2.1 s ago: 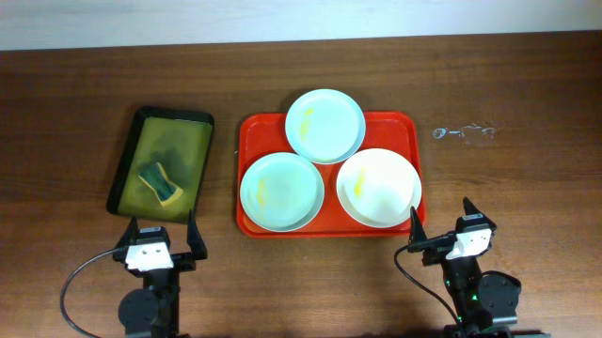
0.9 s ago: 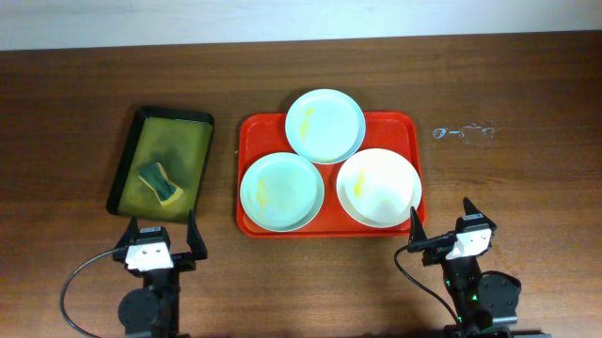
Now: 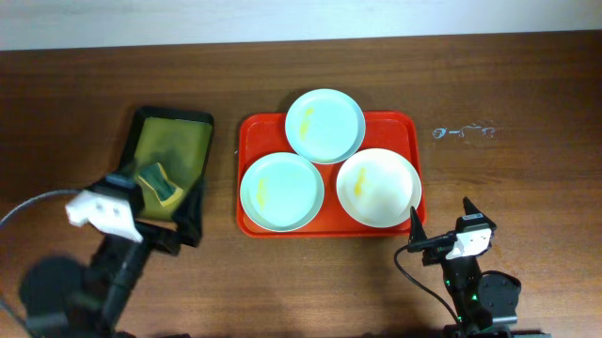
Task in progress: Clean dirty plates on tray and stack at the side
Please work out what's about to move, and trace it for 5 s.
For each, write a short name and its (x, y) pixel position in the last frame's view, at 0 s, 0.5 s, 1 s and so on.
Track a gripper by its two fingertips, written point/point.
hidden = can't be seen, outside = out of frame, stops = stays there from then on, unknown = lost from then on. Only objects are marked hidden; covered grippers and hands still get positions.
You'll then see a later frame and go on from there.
green and yellow sponge: (161, 184) (161, 184) (161, 184) (161, 185) (161, 185) (158, 172) (159, 146) (236, 157) (297, 189) stops
robot's left gripper: (134, 159)/(197, 173) (110, 191)/(147, 156) (140, 179)/(166, 152) (136, 185)/(164, 160) (151, 195)/(184, 179) (156, 170)/(156, 170) (150, 144)/(150, 144) (294, 178)/(294, 178) (243, 168)/(288, 155) (157, 208)/(204, 181) (157, 208)/(204, 182)
robot's right gripper: (414, 208)/(462, 199) (414, 208)/(462, 199) (414, 208)/(462, 199) (414, 208)/(462, 199) (414, 208)/(462, 199) (414, 208)/(462, 199) (414, 208)/(462, 199) (414, 208)/(463, 199) (414, 208)/(463, 199) (398, 266)/(427, 213) (389, 147)/(411, 145)

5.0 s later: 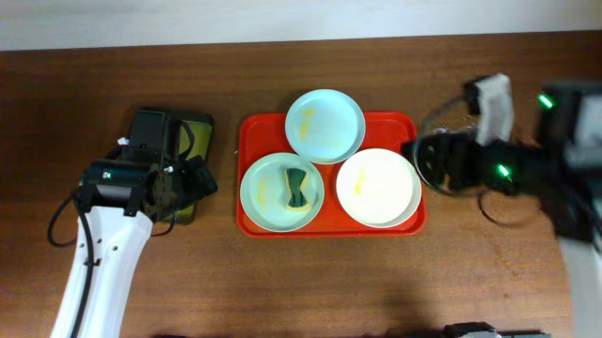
green and yellow sponge: (297, 189) (297, 189) (297, 189) (297, 189) (298, 189) (299, 190) (299, 191) (299, 192) (288, 188) (275, 184) (270, 189)
robot's left gripper: (156, 209)/(204, 182) (157, 208)/(204, 182) (157, 208)/(204, 181) (157, 208)/(204, 182) (196, 207)/(229, 191) (256, 208)/(282, 201) (283, 188)/(303, 182) (292, 189)/(305, 186) (266, 192)/(266, 192) (266, 185)/(266, 185) (282, 201)/(282, 201)
robot's right gripper: (398, 147)/(422, 143) (327, 187)/(343, 183) (317, 184)/(328, 180) (317, 185)/(327, 181) (312, 187)/(318, 185) (317, 187)/(322, 185) stops

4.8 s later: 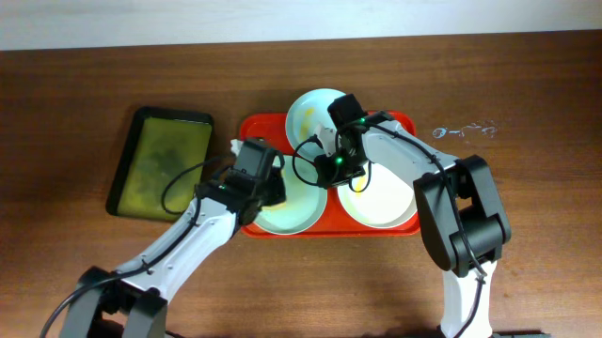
green and yellow sponge: (273, 189) (265, 190) (258, 191) (241, 195) (204, 201) (159, 211) (159, 211) (159, 211) (159, 211) (165, 207) (277, 173)
pale green plate: (285, 194) (284, 195) (283, 195) (284, 195) (286, 188) (294, 141) (345, 134) (409, 128) (472, 122) stops
light blue plate: (325, 126) (325, 126) (325, 126) (325, 126) (325, 126) (325, 126) (325, 126) (325, 126) (325, 126) (310, 139) (290, 181)
robot's left gripper: (266, 183)/(266, 183) (254, 184)/(254, 184) (246, 186)/(246, 186) (287, 204)/(287, 204) (195, 180)/(195, 180) (151, 204)/(151, 204) (151, 204)/(151, 204) (151, 203)/(151, 203) (151, 203)/(151, 203) (159, 198)/(159, 198) (275, 164)/(275, 164)
robot's right gripper: (320, 185)/(320, 185) (319, 186)/(319, 186) (317, 185)/(317, 185) (318, 186)/(318, 186) (333, 177)/(333, 177) (286, 122)/(286, 122) (401, 104)/(401, 104) (506, 138)/(509, 140) (375, 97)/(398, 97) (344, 130)/(344, 130) (321, 169)/(322, 169)

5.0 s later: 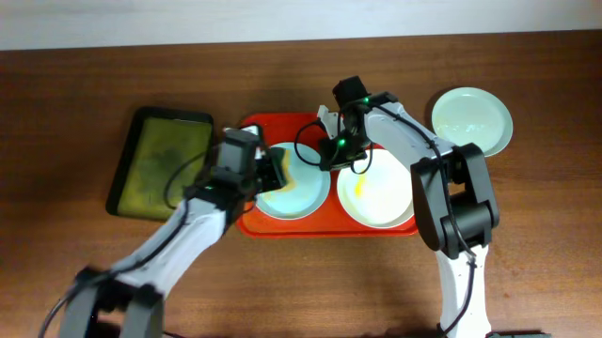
green and yellow sponge: (277, 173) (276, 168) (262, 165) (230, 166) (199, 167) (164, 175) (163, 179) (163, 179) (163, 179) (167, 178) (246, 173)
light blue plate: (290, 181) (289, 182) (292, 180) (301, 174) (310, 168) (323, 149) (318, 143) (471, 119) stops
white plate: (379, 188) (379, 188) (379, 188) (379, 190) (379, 191) (377, 192) (377, 192) (377, 192) (377, 192) (360, 193) (332, 185)
robot's left gripper: (275, 164)/(275, 164) (253, 179)/(253, 179) (270, 166)/(270, 166) (287, 187)/(287, 187) (240, 178)/(240, 178) (153, 166)/(153, 166) (153, 169)/(153, 169) (154, 169)/(154, 169) (154, 169)/(154, 169) (156, 169)/(156, 169) (243, 166)/(243, 166)
robot's right gripper: (321, 169)/(322, 169) (321, 169)/(321, 169) (321, 170)/(321, 170) (319, 171)/(319, 171) (317, 173)/(318, 173) (342, 118)/(342, 118) (325, 116)/(326, 116) (513, 134)/(517, 137) (390, 155)/(417, 152) (374, 188)/(389, 187) (368, 185)/(368, 185)

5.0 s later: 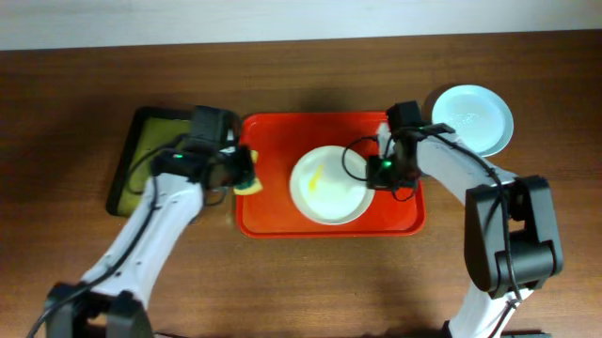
green and yellow sponge: (246, 173) (309, 188) (304, 176) (274, 183) (277, 201) (189, 176) (162, 173) stops
white plate: (332, 185) (304, 195) (298, 195) (295, 195) (295, 195) (308, 164) (311, 127) (367, 113) (440, 115) (474, 120) (474, 120)
robot's left gripper: (243, 166)/(243, 166) (305, 186)/(305, 186) (300, 169)/(300, 169) (253, 173)/(253, 173) (265, 197)/(265, 197) (167, 157)/(167, 157) (141, 177)/(167, 156) (139, 180)/(173, 152) stops
robot's right gripper: (368, 185)/(368, 185) (340, 185)/(340, 185) (335, 187)/(335, 187) (332, 187)/(333, 187) (333, 187)/(333, 187) (353, 146)/(353, 146) (313, 105)/(313, 105) (344, 116)/(344, 116) (506, 125)/(508, 126) (519, 114)/(557, 146) (438, 214)/(489, 228)

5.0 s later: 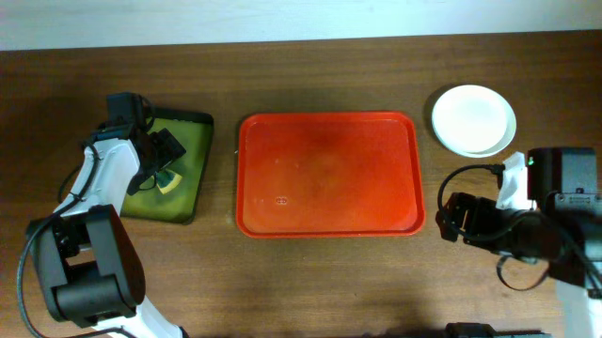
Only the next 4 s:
robot's left gripper: (139, 180)/(173, 152) (140, 179)/(174, 152) (140, 179)/(174, 152) (124, 169)/(160, 139) (106, 215)/(163, 201) (129, 221)/(181, 210) stops
robot's right gripper: (438, 214)/(489, 228) (415, 208)/(464, 191) (425, 204)/(472, 202) stops

